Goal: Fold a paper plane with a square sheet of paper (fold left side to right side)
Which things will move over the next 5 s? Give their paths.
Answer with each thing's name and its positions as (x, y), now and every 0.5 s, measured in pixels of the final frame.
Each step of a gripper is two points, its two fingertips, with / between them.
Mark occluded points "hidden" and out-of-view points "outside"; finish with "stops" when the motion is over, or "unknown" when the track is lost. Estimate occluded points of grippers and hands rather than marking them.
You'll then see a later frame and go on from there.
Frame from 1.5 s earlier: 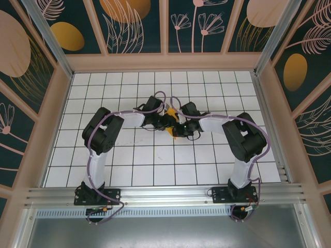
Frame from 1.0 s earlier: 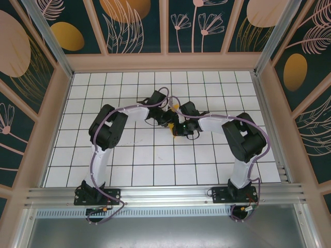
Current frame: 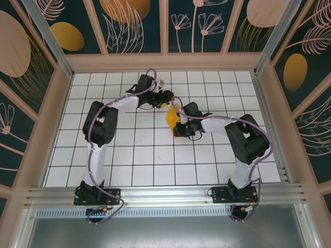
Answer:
orange paper sheet: (174, 119) (174, 120) (174, 120) (176, 120) (178, 122) (176, 115) (171, 109) (169, 105) (169, 102) (169, 101) (170, 100)
robot's left gripper: (169, 103)/(175, 99) (155, 106)/(161, 102) (162, 113)/(168, 110) (169, 112)/(175, 109) (172, 113)/(178, 110) (161, 93)/(167, 90) (168, 92)/(171, 89) (170, 91)/(170, 91) (169, 89)/(169, 89) stops
robot's right gripper: (174, 134)/(176, 134) (185, 117)/(191, 118) (177, 116)/(181, 118) (182, 118)/(182, 118) (183, 121)/(184, 121) (183, 107)/(183, 107) (178, 104)/(178, 104) (177, 104)/(177, 104) (184, 106)/(188, 106) (170, 116)/(173, 117) (172, 116)/(172, 116)

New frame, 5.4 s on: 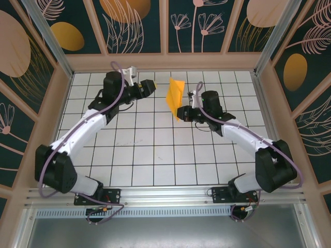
orange paper sheet: (175, 97) (175, 110) (173, 118) (173, 120) (173, 120) (173, 121) (172, 126) (171, 129) (171, 130) (171, 128) (174, 124)
robot's left gripper: (147, 87)/(156, 84) (110, 93)/(125, 89) (110, 94)/(125, 89) (126, 100)/(140, 96) (159, 120)/(168, 116) (168, 116)/(171, 115) (165, 121)/(165, 121) (166, 124)/(166, 124) (165, 124)/(166, 123) (151, 114)/(157, 114) (151, 126)/(160, 128)
robot's right gripper: (175, 112)/(177, 112) (181, 122)/(183, 121) (177, 133)/(181, 128) (170, 134)/(184, 127) (187, 118)/(200, 121) (190, 116)/(200, 120) (186, 116)/(193, 118) (175, 118)/(180, 119) (176, 121)/(177, 121) (179, 120)/(179, 120) (178, 115)/(178, 115)

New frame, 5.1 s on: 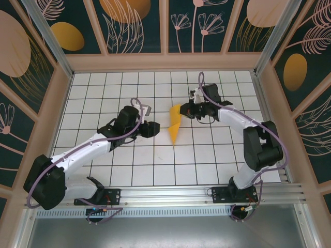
orange paper sheet: (175, 123) (174, 126) (172, 128) (171, 130) (170, 132) (169, 132) (174, 133) (176, 134) (178, 135) (177, 135) (174, 134)
robot's left gripper: (150, 125)/(159, 127) (150, 126)/(159, 127) (164, 130)/(173, 133) (165, 128)/(176, 132) (154, 117)/(167, 121) (149, 115)/(164, 118) (156, 124)/(170, 129) (161, 127)/(175, 129) (157, 126)/(170, 126) (168, 131)/(179, 133) (172, 138)/(184, 142)
robot's right gripper: (178, 112)/(179, 113) (178, 114)/(179, 115) (178, 118)/(178, 118) (178, 119)/(178, 119) (174, 121)/(174, 121) (173, 120)/(173, 121) (180, 124)/(181, 124) (184, 126)/(184, 127) (186, 128)/(187, 128) (185, 127)/(185, 128) (182, 126)/(183, 126)

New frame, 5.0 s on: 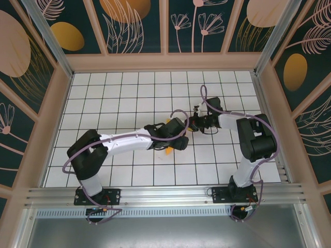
orange paper sheet: (174, 134) (174, 134) (173, 135) (173, 133) (172, 134) (169, 132) stops
robot's left gripper: (172, 138)/(184, 142) (168, 140)/(180, 145) (168, 141)/(178, 145) (170, 142)/(175, 144) (173, 143)/(173, 143) (170, 138)/(170, 138) (168, 138)/(168, 138) (171, 138)/(171, 138) (170, 139)/(171, 138) (167, 136)/(170, 134) (162, 130)/(165, 128)
robot's right gripper: (183, 126)/(183, 126) (181, 126)/(181, 126) (180, 125)/(180, 126) (180, 126)/(181, 127) (179, 124)/(182, 127) (185, 118)/(191, 123) (173, 127)/(179, 130) (170, 126)/(176, 129) stops

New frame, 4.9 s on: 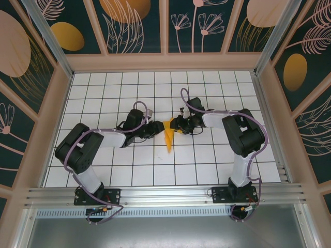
robot's left gripper: (162, 130)/(165, 128) (164, 132)/(167, 130) (166, 130)/(167, 130) (166, 128)/(166, 128) (167, 128)/(167, 128) (166, 128)/(167, 128) (166, 128)/(166, 128) (166, 128)/(166, 128) (166, 128)/(166, 128) (165, 128)/(166, 127) (152, 119)/(156, 117)
robot's right gripper: (170, 128)/(175, 131) (170, 128)/(175, 131) (170, 128)/(175, 131) (169, 127)/(175, 130) (173, 125)/(176, 127) (168, 129)/(170, 130) (167, 132)/(169, 133) stops

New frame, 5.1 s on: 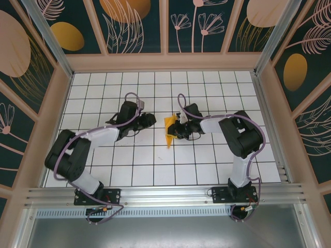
robot's left gripper: (152, 121)/(156, 119) (169, 143)/(172, 142) (172, 141)/(174, 140) (171, 144)/(174, 142) (171, 145)/(174, 144) stops
robot's right gripper: (167, 134)/(169, 135) (167, 134)/(169, 135) (167, 134)/(169, 135) (167, 134)/(169, 135) (167, 134)/(169, 135) (169, 131)/(171, 132) (169, 130)/(170, 131) (170, 129)/(171, 129) (171, 125)/(172, 126) (176, 116)/(177, 117) (182, 109)/(183, 109)

